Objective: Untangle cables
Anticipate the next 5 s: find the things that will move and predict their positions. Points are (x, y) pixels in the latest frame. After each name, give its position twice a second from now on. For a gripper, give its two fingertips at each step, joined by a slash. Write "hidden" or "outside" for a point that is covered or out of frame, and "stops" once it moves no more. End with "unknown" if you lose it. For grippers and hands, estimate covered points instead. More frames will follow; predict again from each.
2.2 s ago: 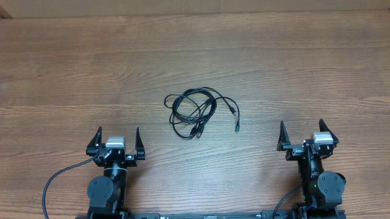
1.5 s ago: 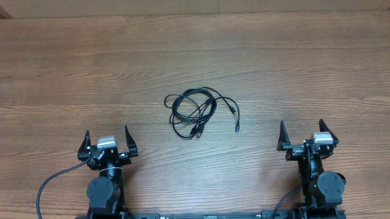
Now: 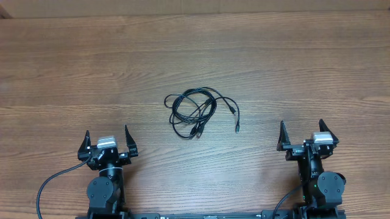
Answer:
robot's left gripper: (90, 132)/(124, 126) (90, 132)/(124, 126) (90, 132)/(124, 126) (90, 132)/(124, 126) (90, 132)/(124, 126) (90, 132)/(124, 126) (90, 132)/(124, 126) (90, 132)/(124, 126) (90, 132)/(124, 126) (78, 125)/(116, 117) (54, 131)/(105, 129)
robot's right gripper: (284, 122)/(318, 121) (284, 122)/(318, 121) (284, 122)/(318, 121) (284, 122)/(318, 121) (284, 122)/(318, 121) (284, 122)/(318, 121) (284, 122)/(318, 121) (284, 122)/(318, 120) (281, 123)/(316, 120) (281, 121)/(316, 117) (298, 123)/(341, 113)

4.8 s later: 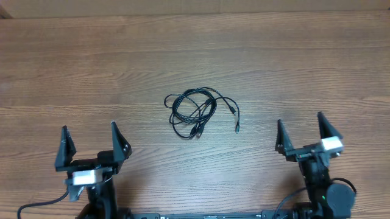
robot's left gripper: (68, 125)/(112, 121) (35, 144)/(95, 147) (47, 102)/(107, 113) (125, 71)/(159, 83) (145, 89)/(171, 83) (148, 108)/(172, 96) (143, 109)/(169, 98) (154, 105)/(154, 105) (171, 132)/(179, 129) (169, 120)/(181, 112) (156, 116)/(165, 111)
robot's right gripper: (281, 120)/(317, 113) (323, 144)/(377, 131) (314, 97)/(361, 91) (284, 76)/(316, 81) (269, 73)/(297, 82) (261, 77)/(288, 88) stops

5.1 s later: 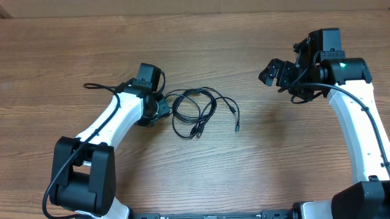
tangled black cables: (197, 110) (197, 110) (197, 110) (197, 110) (197, 110) (197, 110) (197, 110) (193, 112) (186, 114) (182, 116) (178, 117)
robot's left gripper: (150, 118)/(161, 113) (129, 126)/(145, 116) (153, 120)/(170, 107) (180, 99)/(191, 96) (184, 104)/(198, 104) (180, 107)/(189, 108) (181, 105)/(184, 106) (168, 97)/(168, 97) (130, 111)/(130, 111) (125, 130)/(129, 128) (120, 128)/(133, 123)

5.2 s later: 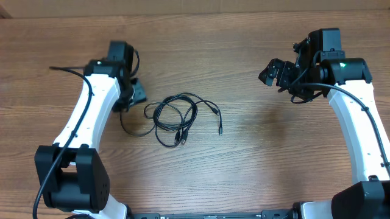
tangled black cables: (176, 118) (176, 118) (176, 118) (176, 118) (179, 112) (194, 99) (198, 94) (198, 94) (198, 94) (198, 94) (191, 93)
robot's left gripper: (123, 108)/(138, 101) (153, 96)/(157, 93) (170, 112)/(184, 106) (170, 113)/(179, 109) (176, 109)/(176, 109) (201, 75)/(201, 75) (184, 86)/(189, 86) (186, 84)/(197, 85) (203, 91)/(215, 94) (195, 95)/(209, 100) (204, 97)/(205, 97)

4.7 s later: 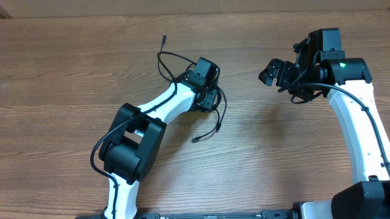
tangled black cables: (198, 94) (187, 93) (176, 93) (168, 93) (184, 99) (230, 119) (234, 119) (233, 118) (230, 116) (227, 114) (222, 113)
robot's left gripper: (201, 96)/(207, 98) (205, 97)/(205, 97) (190, 86)/(190, 86) (159, 93)/(159, 93) (198, 94)/(198, 94) (244, 104)/(244, 104) (221, 105)/(221, 105) (196, 104)/(196, 104) (183, 100)/(183, 100) (172, 114)/(173, 114) (159, 114)/(162, 114)
robot's right gripper: (261, 77)/(288, 88) (261, 77)/(288, 88) (261, 77)/(288, 88) (261, 77)/(288, 88) (261, 77)/(288, 88) (261, 77)/(288, 88) (261, 77)/(287, 87) (266, 83)/(274, 87) (254, 109)/(266, 120) (255, 121)/(263, 130) (247, 126)/(253, 131)

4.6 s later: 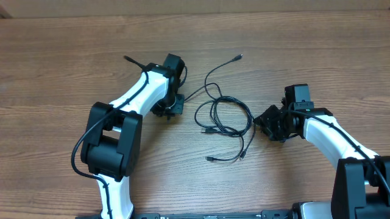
tangled black cables: (226, 114) (221, 112) (218, 111) (218, 111) (218, 112) (218, 112) (218, 112) (217, 112) (216, 113) (214, 115) (212, 120)
robot's left gripper: (169, 114)/(170, 114) (155, 114)/(161, 114) (147, 117)/(164, 115) (166, 94)/(183, 91) (192, 104)/(211, 102) (176, 102)/(198, 99) (207, 90)/(207, 90) (207, 102)/(219, 102) (203, 111)/(203, 111) (210, 115)/(210, 115) (209, 116)/(209, 116)
robot's right gripper: (255, 122)/(261, 129) (245, 127)/(251, 132) (243, 128)/(249, 132) (243, 129)/(250, 134) (245, 139)/(252, 145) (244, 139)/(251, 145) (244, 137)/(250, 143) (246, 141)/(249, 143) (244, 142)/(248, 145) (230, 139)/(239, 145) (224, 128)/(231, 133)

